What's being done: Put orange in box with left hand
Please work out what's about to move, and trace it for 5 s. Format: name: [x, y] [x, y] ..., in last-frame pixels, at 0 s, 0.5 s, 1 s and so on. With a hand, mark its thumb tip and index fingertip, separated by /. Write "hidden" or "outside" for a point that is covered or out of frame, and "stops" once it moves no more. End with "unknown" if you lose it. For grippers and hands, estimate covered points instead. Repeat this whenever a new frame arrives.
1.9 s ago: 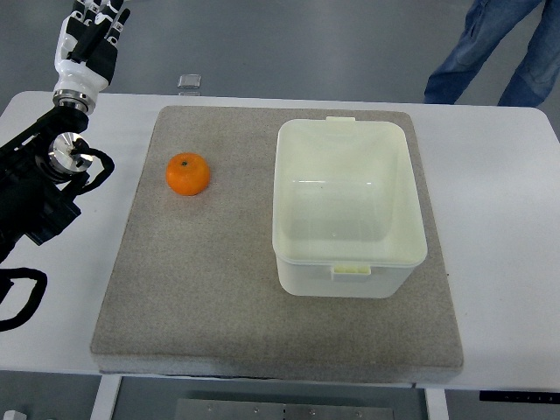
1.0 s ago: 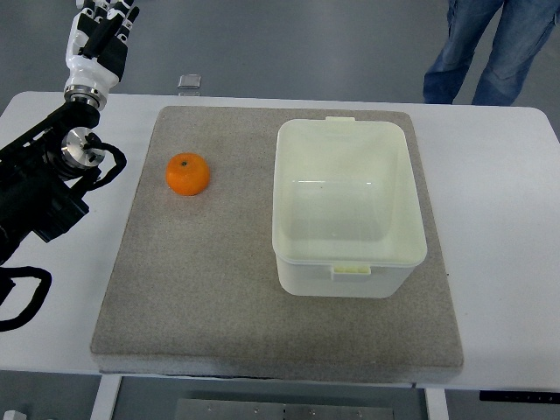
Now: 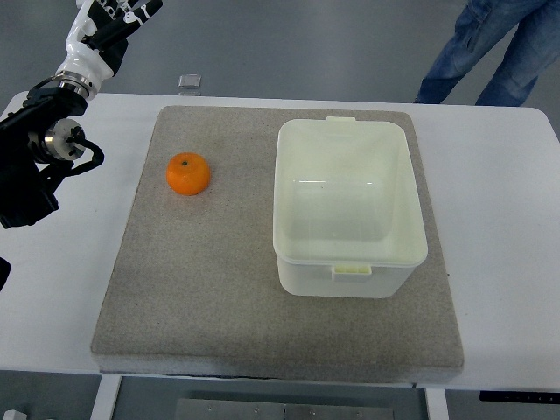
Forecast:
left robot hand: [160, 3]/[140, 0] [136, 5]/[110, 0] [190, 37]/[169, 0] [206, 96]/[211, 22] [189, 176]/[234, 116] [169, 190]/[226, 144] [158, 198]/[216, 157] [164, 203]/[221, 163] [164, 206]/[217, 170] [172, 201]/[213, 174] [181, 199]/[217, 173]

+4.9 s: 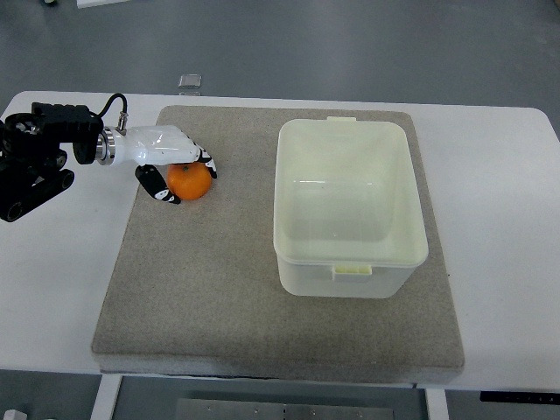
orange: [189, 178] [197, 162] [210, 139] [222, 116] [261, 129] [297, 141] [312, 153] [340, 157] [335, 177] [333, 181] [333, 181]
left robot hand: [178, 202]/[215, 177] [188, 185]/[224, 159] [201, 166]/[242, 135] [213, 147]/[259, 111] [250, 162]/[302, 125] [284, 174]/[337, 138] [298, 185]/[351, 151] [303, 192]/[378, 124] [296, 185]/[375, 111] [258, 159]/[325, 85] [214, 130]/[268, 56]

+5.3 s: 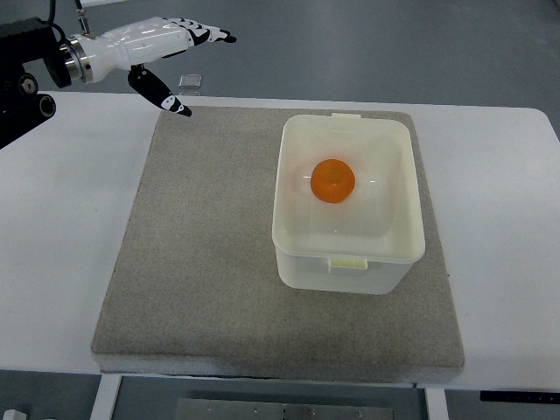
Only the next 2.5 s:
left robot hand: [190, 114]/[235, 40] [175, 82]/[198, 27] [160, 50]/[160, 13] [145, 18]/[123, 0] [137, 18]/[120, 10] [132, 18]/[119, 16]

